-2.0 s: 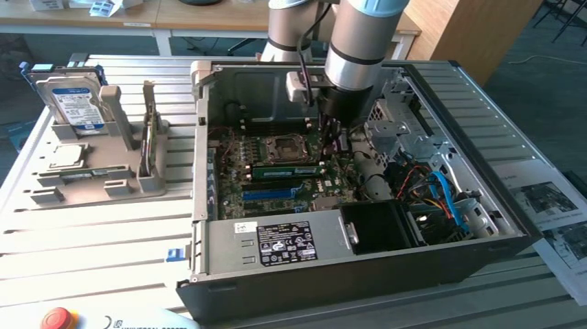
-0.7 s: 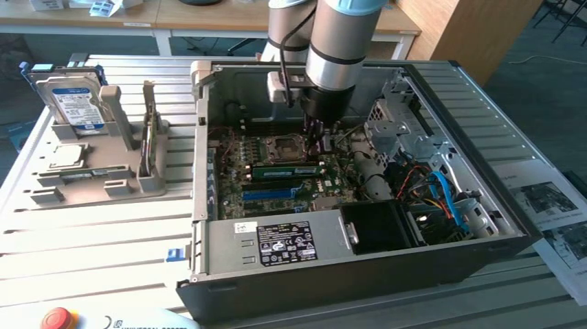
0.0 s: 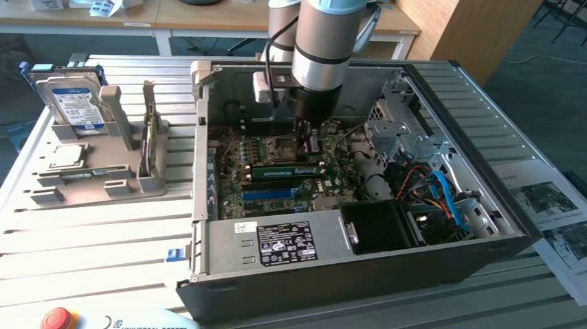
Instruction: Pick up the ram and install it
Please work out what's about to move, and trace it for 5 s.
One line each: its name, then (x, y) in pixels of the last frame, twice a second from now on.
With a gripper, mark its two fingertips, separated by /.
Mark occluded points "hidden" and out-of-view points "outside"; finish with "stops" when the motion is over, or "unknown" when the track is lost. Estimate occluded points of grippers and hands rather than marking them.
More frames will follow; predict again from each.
gripper: (299, 161)/(299, 161) (292, 161)/(292, 161) (285, 162)/(285, 162) (282, 162)/(282, 162) stops

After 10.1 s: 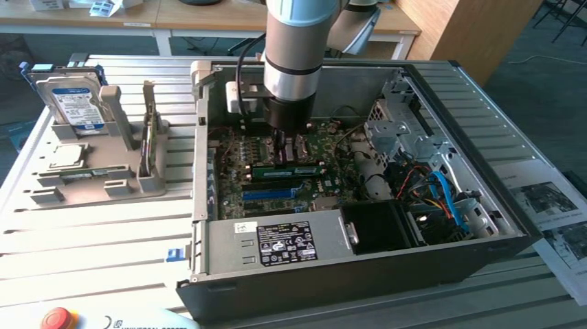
gripper: (278, 168)/(278, 168) (278, 168)/(278, 168) (278, 169)/(278, 169) (278, 169)/(278, 169) (278, 169)/(278, 169) (278, 169)/(278, 169) (278, 167)/(278, 167) (278, 166)/(278, 166) (274, 166)/(274, 166) (268, 167)/(268, 167) (264, 167)/(264, 167)

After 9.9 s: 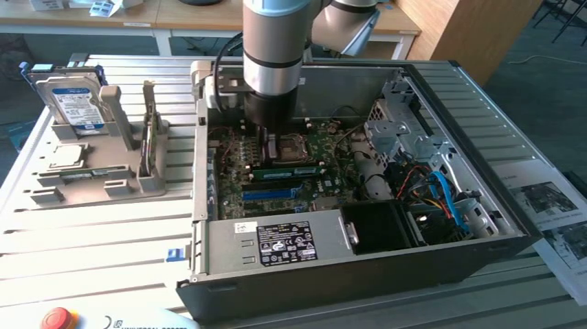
gripper: (264, 165)/(264, 165) (264, 160)/(264, 160) (265, 155)/(265, 155) (265, 150)/(265, 150) (265, 147)/(265, 147) (267, 147)/(267, 147) (273, 147)/(273, 147) (280, 146)/(280, 146) (287, 146)/(287, 146) stops

